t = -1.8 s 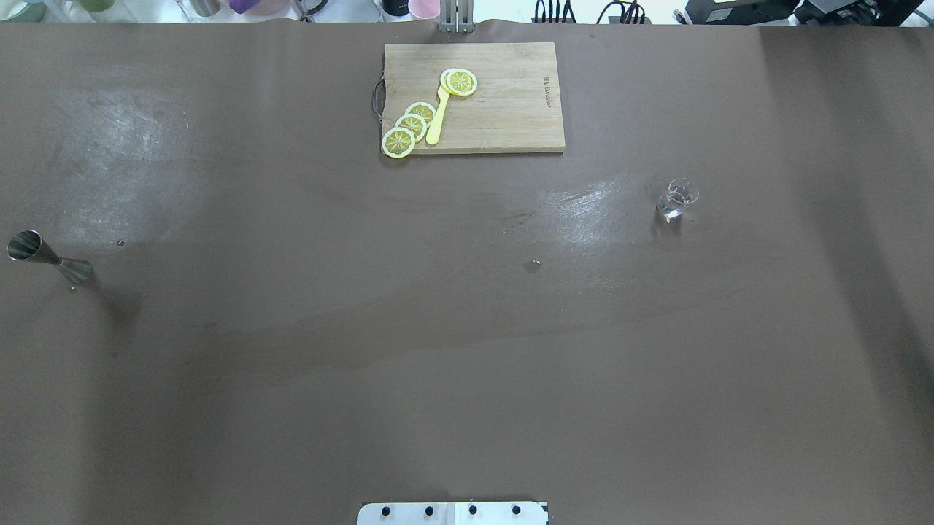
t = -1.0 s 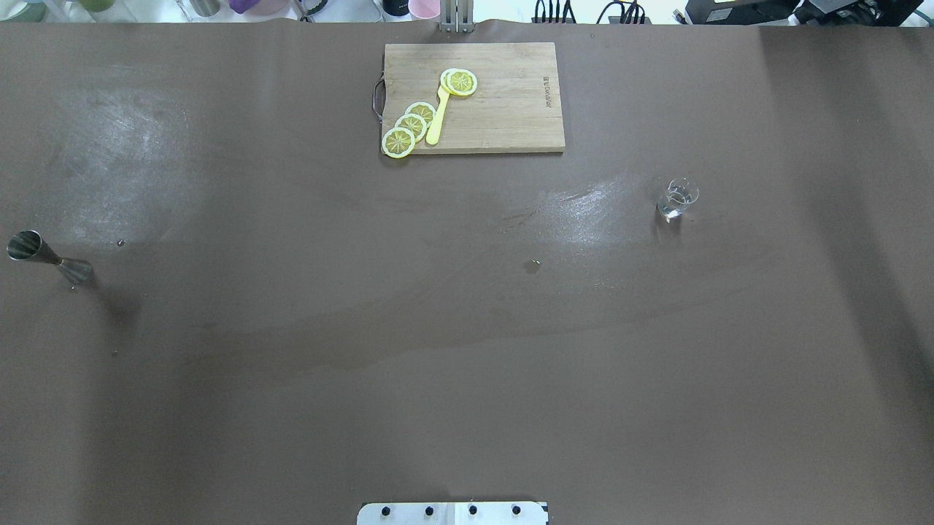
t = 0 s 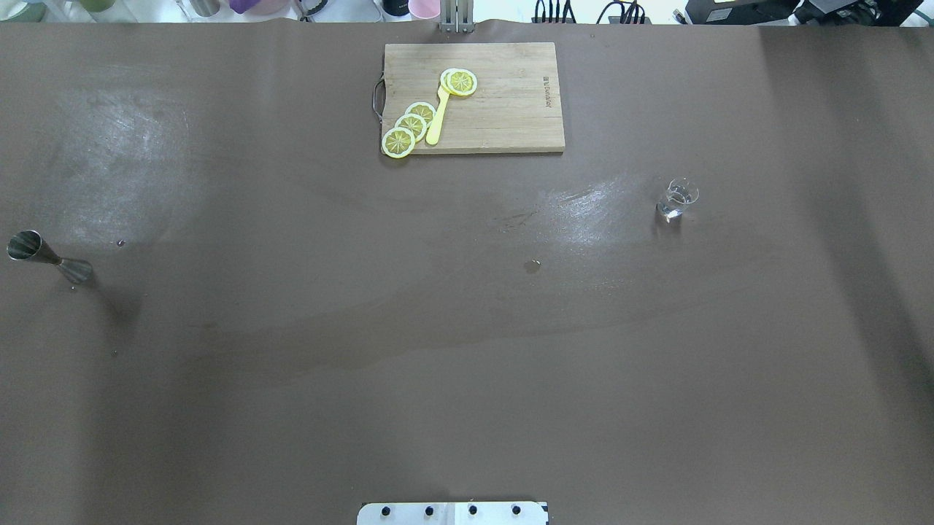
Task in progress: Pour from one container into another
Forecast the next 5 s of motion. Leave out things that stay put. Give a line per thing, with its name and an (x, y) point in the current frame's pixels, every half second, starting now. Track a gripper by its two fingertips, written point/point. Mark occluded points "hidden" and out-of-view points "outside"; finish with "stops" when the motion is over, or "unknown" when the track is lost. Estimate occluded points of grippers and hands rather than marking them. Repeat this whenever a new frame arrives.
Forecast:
robot's right gripper: outside outside outside outside outside outside outside outside outside (894, 110)/outside (827, 128)/(866, 105)

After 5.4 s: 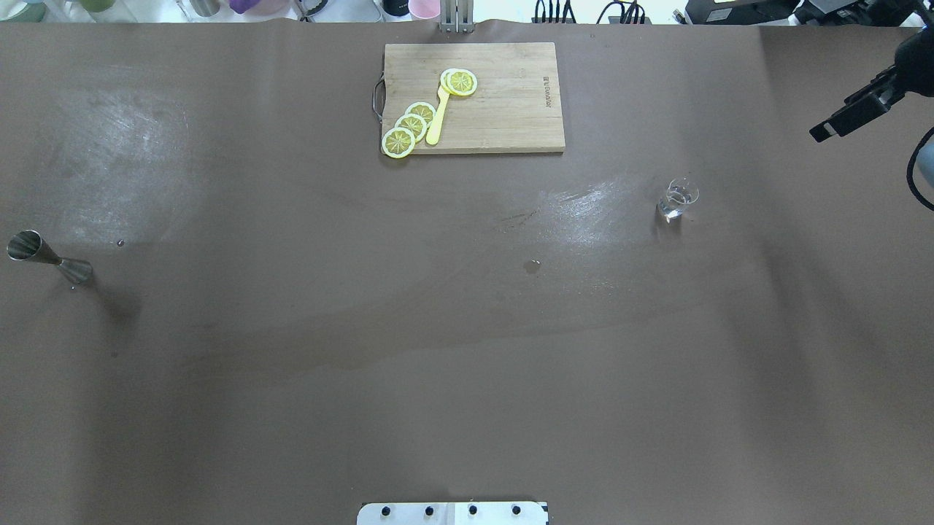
robot's right gripper: (813, 137)/(845, 109) (821, 162)/(846, 128) (794, 187)/(811, 148) (754, 209)/(766, 168) (745, 207)/(753, 162) (738, 215)/(742, 168) (725, 231)/(723, 184) (714, 220)/(712, 174) (701, 218)/(698, 171) (692, 221)/(688, 175) (684, 222)/(680, 176)

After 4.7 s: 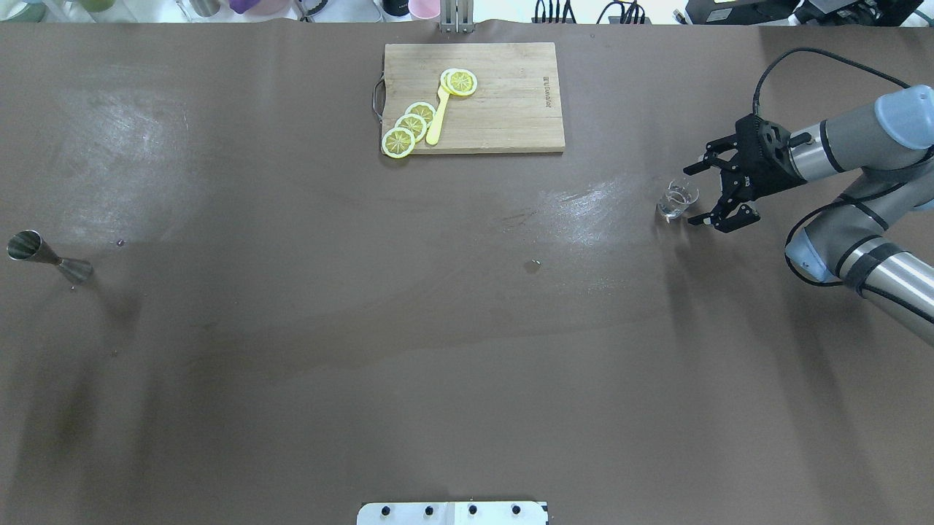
small clear glass cup: (677, 200) (677, 200) (677, 200) (677, 200) (677, 200) (677, 200) (677, 201) (678, 200) (689, 187) (700, 171) (713, 152)
robot's left gripper: outside outside outside outside outside outside outside/(8, 318) outside/(19, 327) outside/(26, 334) outside/(31, 333) outside/(34, 324)
robot's right gripper: (689, 221)/(684, 176) (681, 223)/(677, 177) (674, 224)/(670, 182) (670, 226)/(666, 187) (672, 230)/(668, 193) (675, 229)/(671, 192) (675, 228)/(671, 192) (673, 222)/(670, 195) (682, 206)/(680, 182) (695, 187)/(694, 162) (704, 171)/(703, 146)

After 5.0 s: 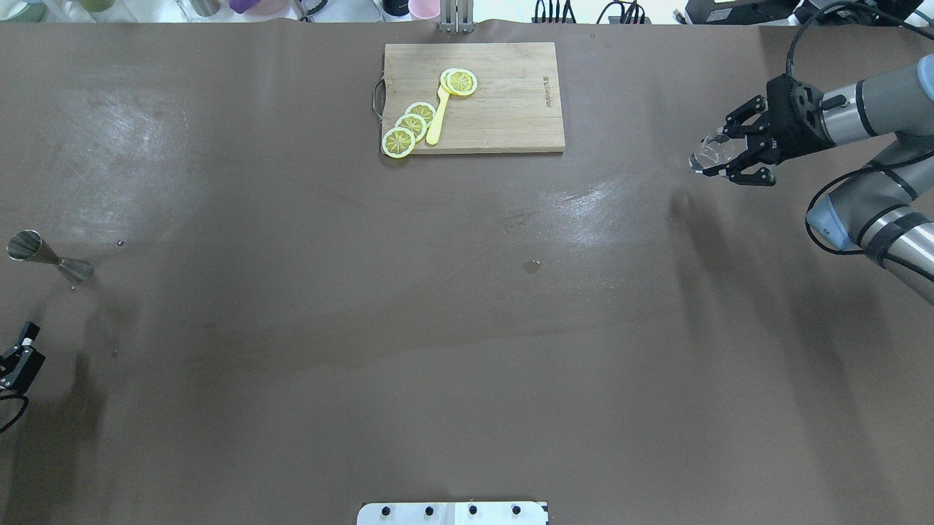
small clear glass cup: (712, 153) (726, 130) (718, 116) (717, 118) (723, 128) (721, 132) (715, 135) (710, 136) stops
robot's left gripper: outside/(34, 325) outside/(46, 322) (1, 315)/(58, 310) (2, 290)/(61, 279) (5, 277)/(61, 263) (16, 280)/(71, 264) (19, 272)/(70, 256) (29, 267)/(71, 253) (30, 266)/(70, 252) (36, 259)/(66, 249) (50, 253)/(63, 249)
robot's right gripper: (703, 172)/(702, 147) (716, 150)/(716, 123) (711, 127)/(712, 99) (704, 137)/(702, 108) (716, 153)/(713, 122) (712, 155)/(711, 124) (702, 160)/(702, 128) (698, 161)/(698, 130) stops

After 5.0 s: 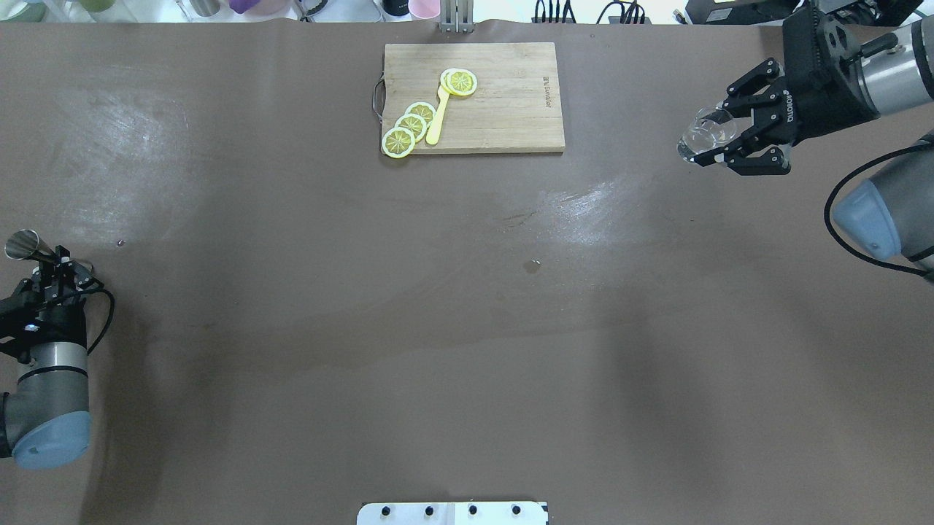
small clear glass cup: (708, 137) (703, 131) (697, 124) (678, 129) (645, 145) (630, 154) (630, 159) (629, 164) (617, 159) (595, 144) (577, 131)
steel double-cone jigger: (50, 257) (109, 241) (169, 225) (239, 208) (319, 190) (370, 177) (399, 168) (427, 159) (452, 160) (472, 170) (480, 174)
robot's left gripper: (49, 254)/(62, 249) (74, 244)/(86, 239) (168, 220)/(181, 218) (261, 207)/(273, 207) (326, 191)/(340, 192) (362, 163)/(376, 164) (398, 155)/(411, 157) (423, 151)/(436, 154) (460, 166)/(472, 170) (471, 174)/(483, 178) (472, 175)/(485, 179)
robot's right gripper: (694, 161)/(695, 129) (695, 159)/(695, 128) (688, 150)/(688, 118) (673, 146)/(674, 112) (631, 171)/(633, 136) (613, 189)/(616, 154) (620, 197)/(624, 163) (621, 199)/(625, 165) (601, 188)/(606, 154) (585, 178)/(590, 146) (572, 162)/(577, 131)

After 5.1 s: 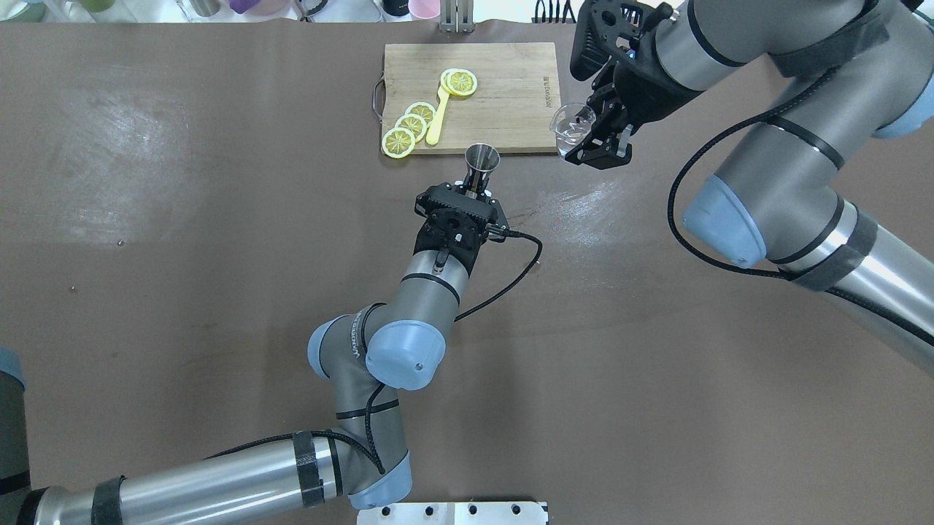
small clear glass cup: (574, 128) (550, 129) (547, 133) (545, 136) (543, 139) hidden hidden hidden hidden hidden hidden
robot's right gripper: (569, 160)/(574, 129) (547, 156)/(552, 127) (548, 160)/(551, 132) (544, 163)/(545, 134) (551, 167)/(550, 138) (542, 163)/(540, 134) (529, 150)/(526, 123) (528, 157)/(525, 130) (529, 164)/(525, 137) (529, 160)/(525, 133) (519, 154)/(515, 128)

